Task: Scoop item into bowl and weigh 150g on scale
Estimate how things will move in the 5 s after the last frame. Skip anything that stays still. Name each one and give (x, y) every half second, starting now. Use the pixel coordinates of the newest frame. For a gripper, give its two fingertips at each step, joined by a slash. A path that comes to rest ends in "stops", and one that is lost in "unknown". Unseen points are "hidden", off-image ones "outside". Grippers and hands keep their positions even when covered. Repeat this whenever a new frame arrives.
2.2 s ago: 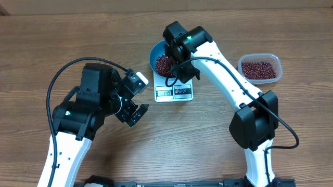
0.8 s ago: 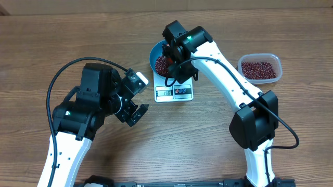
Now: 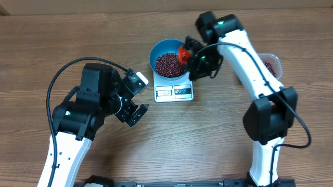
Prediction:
red scoop with blue handle: (187, 57) (239, 46) (267, 46) hidden hidden hidden (269, 49) (263, 66) (247, 96) (238, 112) (237, 107)
robot's right gripper: (193, 78)/(193, 78) (244, 69)/(244, 69) (268, 71)/(268, 71) (274, 91)/(274, 91) (272, 89)/(272, 89) (263, 88)/(263, 88) (256, 65)/(256, 65) (247, 97)/(247, 97) (230, 128)/(230, 128) (225, 129)/(225, 129) (226, 124)/(226, 124)

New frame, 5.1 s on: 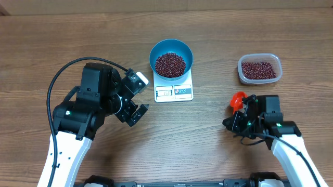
red scoop with blue handle: (237, 106) (235, 111) (242, 114) stops
robot's right gripper: (225, 123)/(225, 123) (219, 124)/(224, 127) (218, 120)/(237, 130) (226, 117)/(248, 129) (231, 102)/(256, 113) (238, 93)/(264, 102) (238, 94)/(264, 102) (246, 96)/(274, 102) (240, 98)/(266, 101) (240, 101)/(265, 101) (243, 103)/(268, 101)

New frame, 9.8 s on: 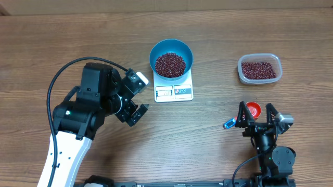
robot's left gripper: (127, 85)/(147, 107) (127, 85)/(147, 106) (116, 88)/(140, 112) (110, 112)/(138, 130) (102, 106)/(130, 112) (97, 108)/(125, 111) stops

